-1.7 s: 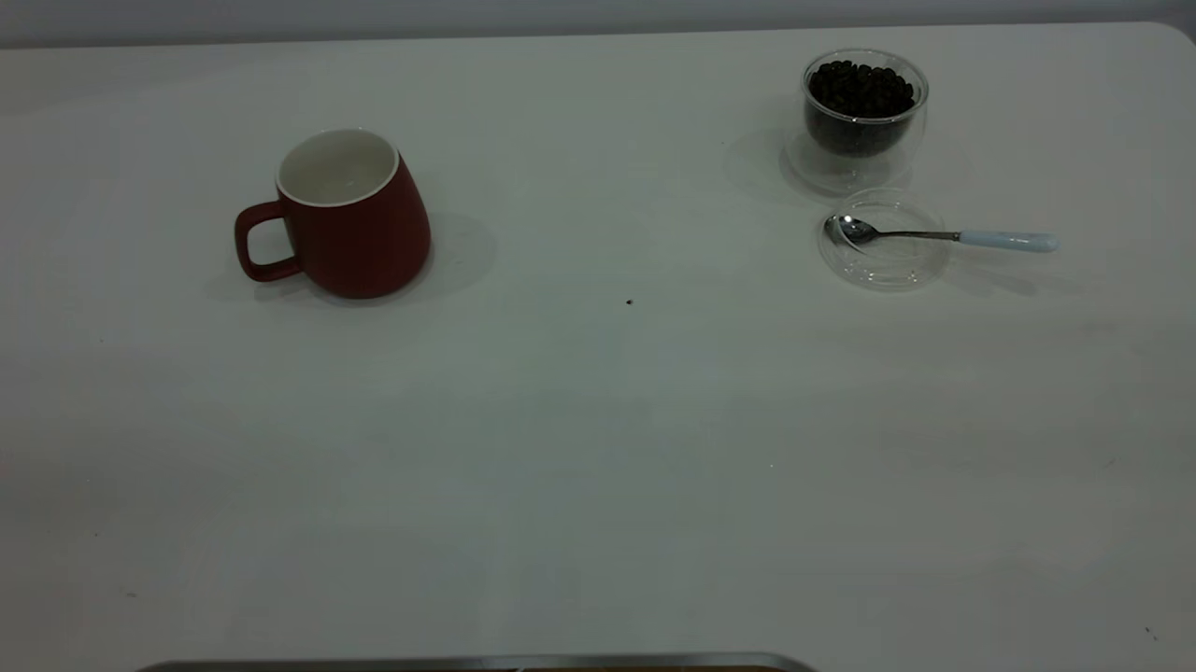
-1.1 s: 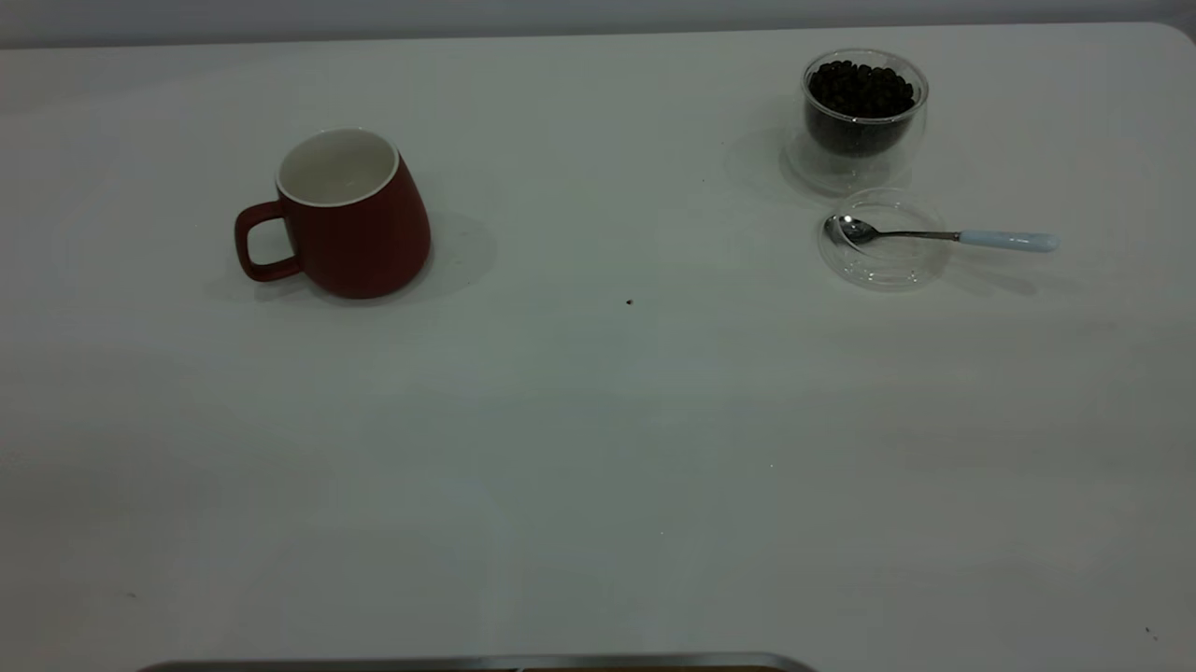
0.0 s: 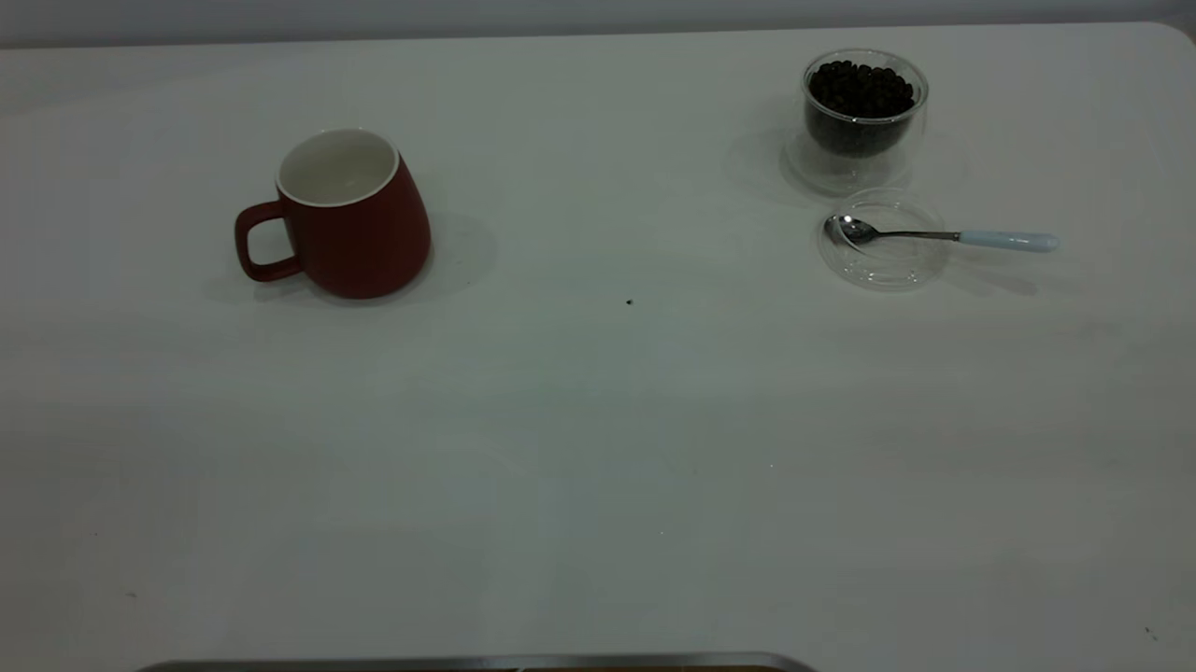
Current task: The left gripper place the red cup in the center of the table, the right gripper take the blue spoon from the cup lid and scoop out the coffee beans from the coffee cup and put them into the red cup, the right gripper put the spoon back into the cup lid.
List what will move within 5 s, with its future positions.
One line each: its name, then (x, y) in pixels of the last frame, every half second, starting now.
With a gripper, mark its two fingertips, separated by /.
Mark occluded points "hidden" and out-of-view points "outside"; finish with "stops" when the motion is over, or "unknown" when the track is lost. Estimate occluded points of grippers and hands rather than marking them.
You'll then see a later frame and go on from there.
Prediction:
red cup: (342, 213) (342, 213) (342, 213) (342, 213) (342, 213) (342, 213) (347, 216) (421, 218) (474, 215) (507, 211) (520, 209)
robot's left gripper: outside outside outside outside/(20, 84) (106, 116)/(127, 164) (216, 153)/(213, 201) (282, 196)/(266, 242) (371, 212)/(352, 259) (453, 193)/(441, 246) (314, 116)/(300, 166) outside

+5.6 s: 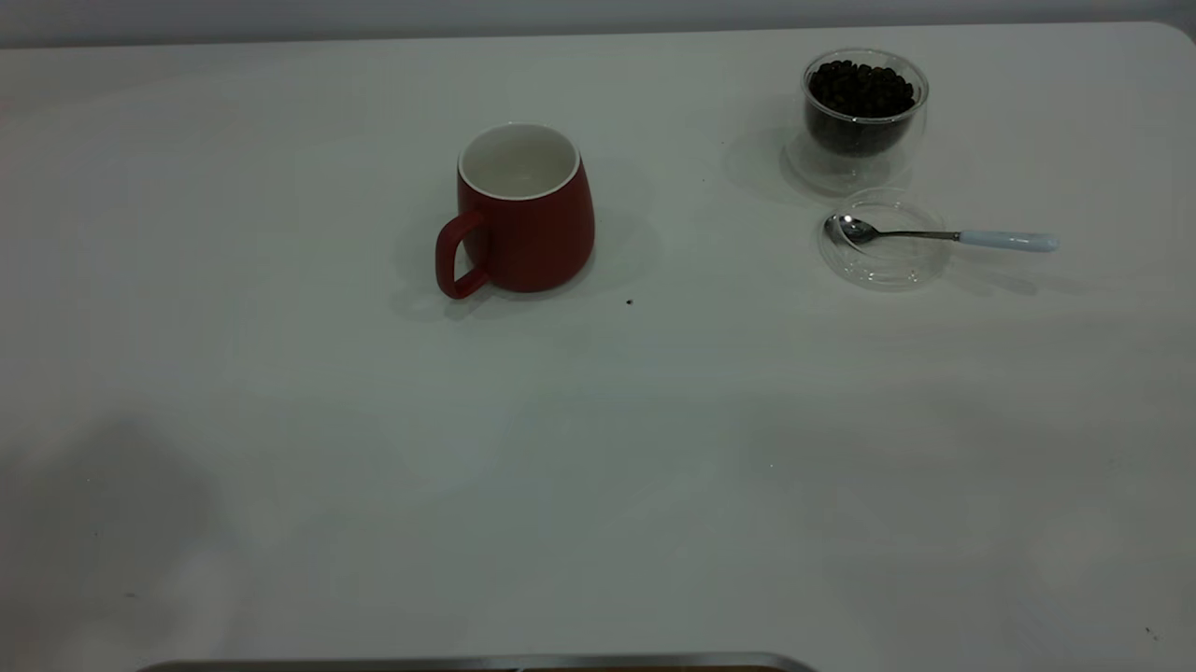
robot's right gripper: outside outside outside outside outside outside outside outside (1120, 102)/outside (1123, 97)/(1169, 158) (1090, 188)/(1127, 249)

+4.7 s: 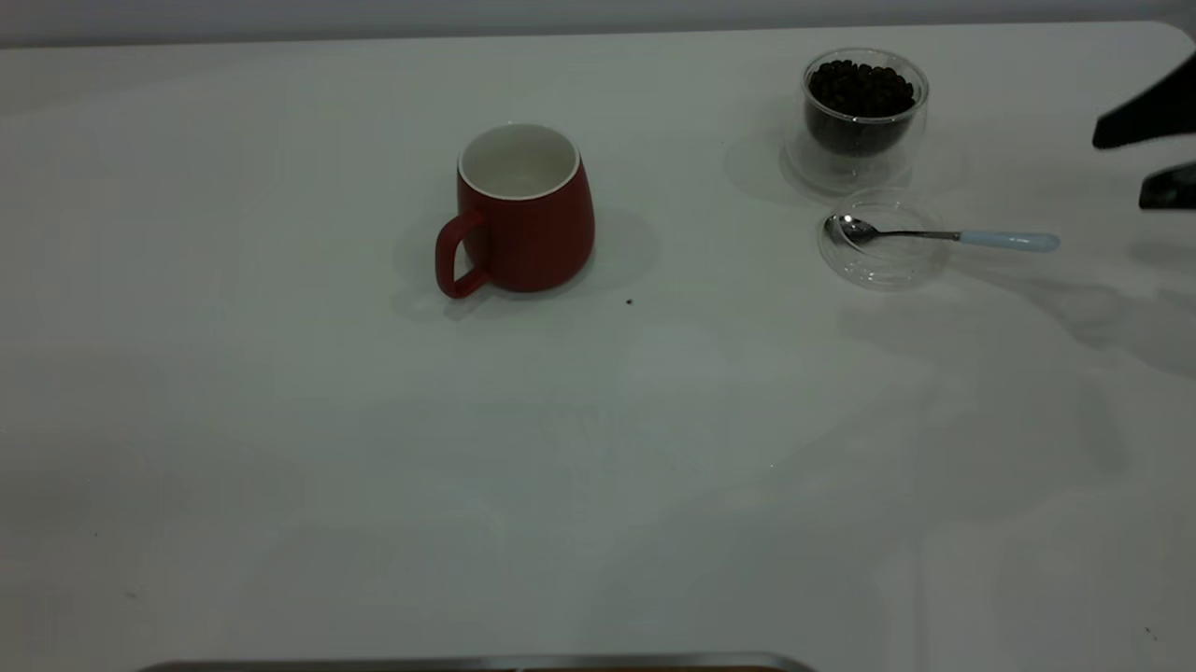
blue-handled spoon: (940, 235) (940, 235) (940, 235) (940, 235) (940, 235) (939, 233) (938, 230) (936, 227) (964, 146) (982, 1) (925, 14)
robot's right gripper: (1106, 137)/(1149, 197) (1074, 205)/(1107, 267) (1049, 197)/(1073, 258) (1014, 202)/(1038, 263) (984, 212)/(1008, 271) (985, 210)/(1008, 268) (990, 223)/(1003, 256) (989, 224)/(993, 235) (1025, 155)/(1030, 165) outside outside

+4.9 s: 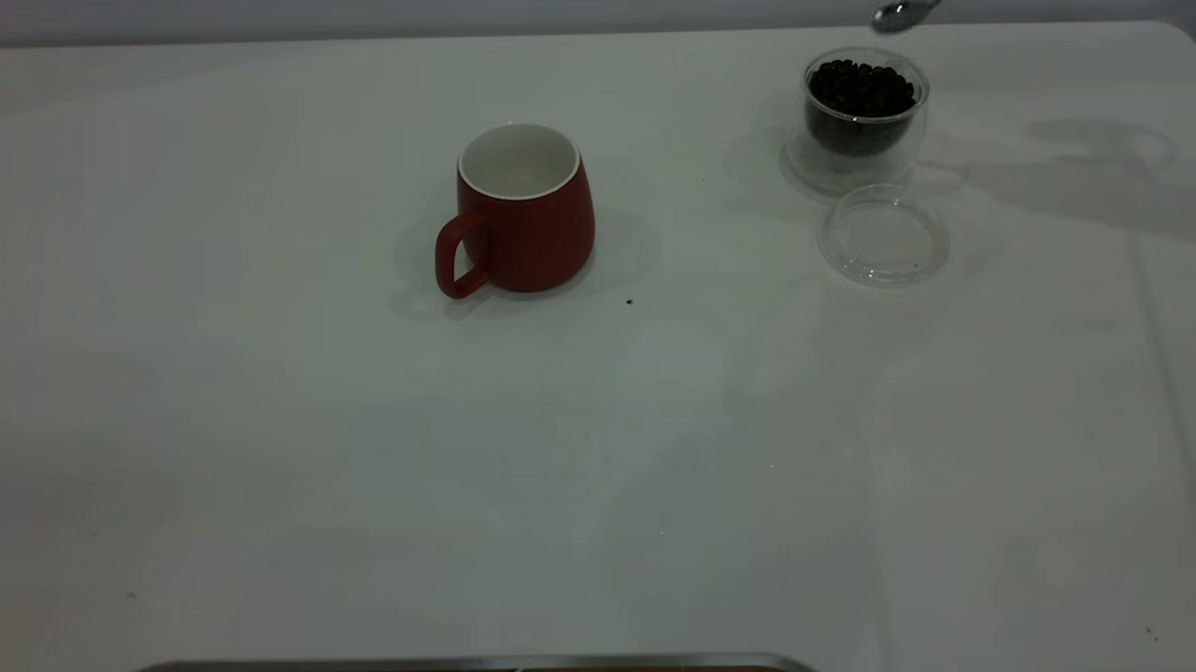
blue-handled spoon: (916, 7) (969, 46) (952, 64) (943, 78) (936, 82) (941, 76) (956, 62) (972, 46) (993, 15) (942, 3) (900, 3)
spoonful of coffee beans: (861, 95) (861, 95) (861, 95) (861, 95) (858, 97) (860, 94) (867, 84) (874, 70) (894, 32) (897, 10) (832, 14)
robot's right gripper: outside (1029, 16)/(1035, 25) (1004, 31)/(1011, 40) (989, 54)/(996, 63) (978, 69)/(984, 79) (995, 59)/(1000, 69) (1011, 40)/(1015, 51) (1034, 24)/(1037, 36) outside/(1062, 6) outside outside

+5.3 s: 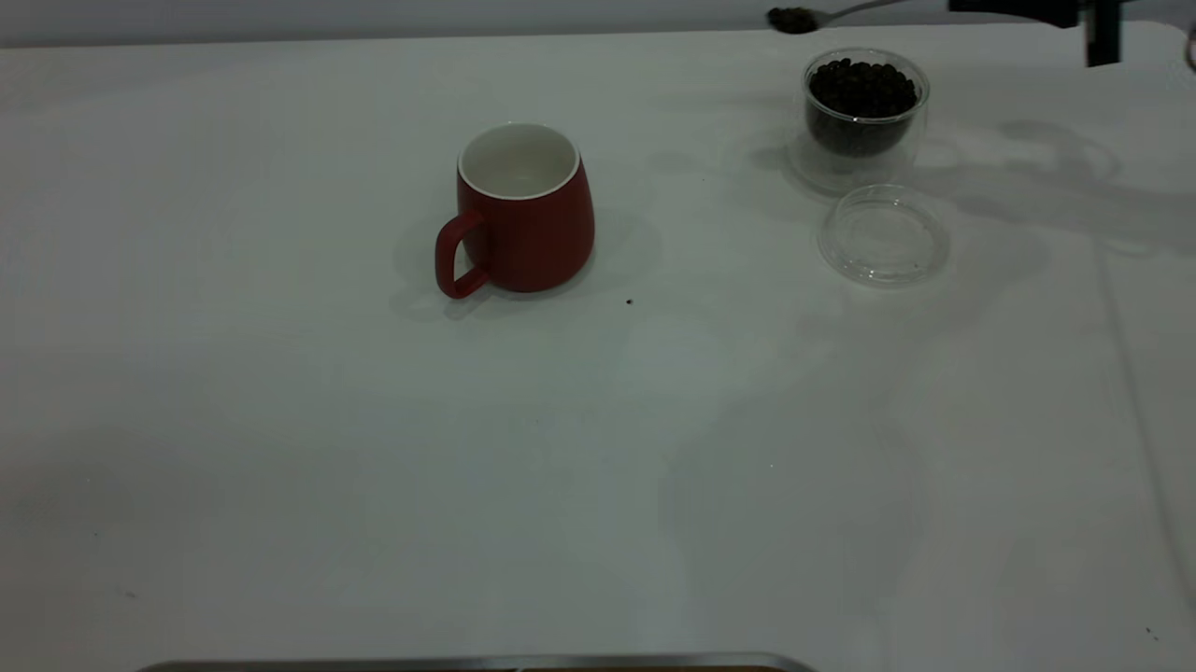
blue-handled spoon: (878, 4) (769, 18) (622, 45) (594, 66) (620, 90) (616, 71) (609, 45) hidden (1028, 94) (977, 173) (959, 216)
spoonful of coffee beans: (790, 19) (672, 44) (527, 77) (500, 103) (531, 151) hidden hidden hidden hidden hidden hidden
robot's right gripper: outside outside/(832, 9) (695, 16)/(700, 28) (665, 35)/(670, 45) (680, 60)/(685, 66) (668, 34)/(673, 36) outside outside (1083, 55)/(1091, 65) (1017, 167)/(1022, 177) (1016, 207)/(1021, 217)

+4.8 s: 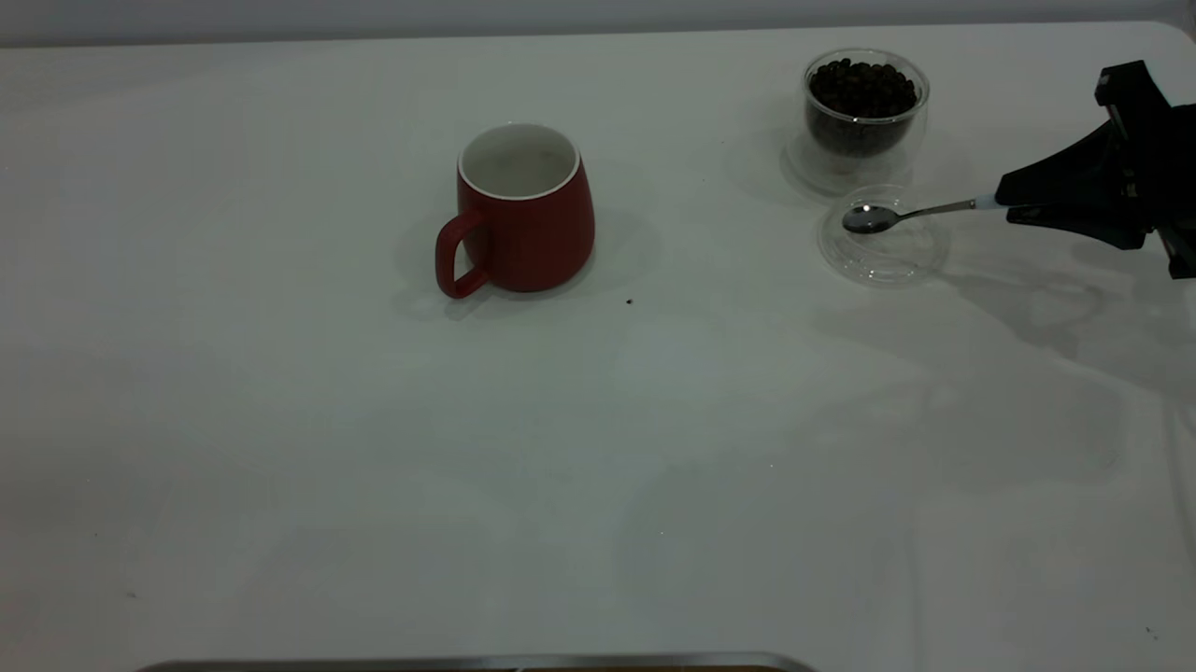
blue-handled spoon: (957, 205) (958, 225) (946, 223) (933, 235) (928, 241) stops
robot's right gripper: (1011, 196)/(1016, 207) (1007, 212)/(1013, 222) (989, 219)/(994, 230) (976, 228)/(986, 249) (969, 221)/(994, 269) (993, 223)/(1033, 273) (1106, 34)/(1167, 76) outside outside outside outside

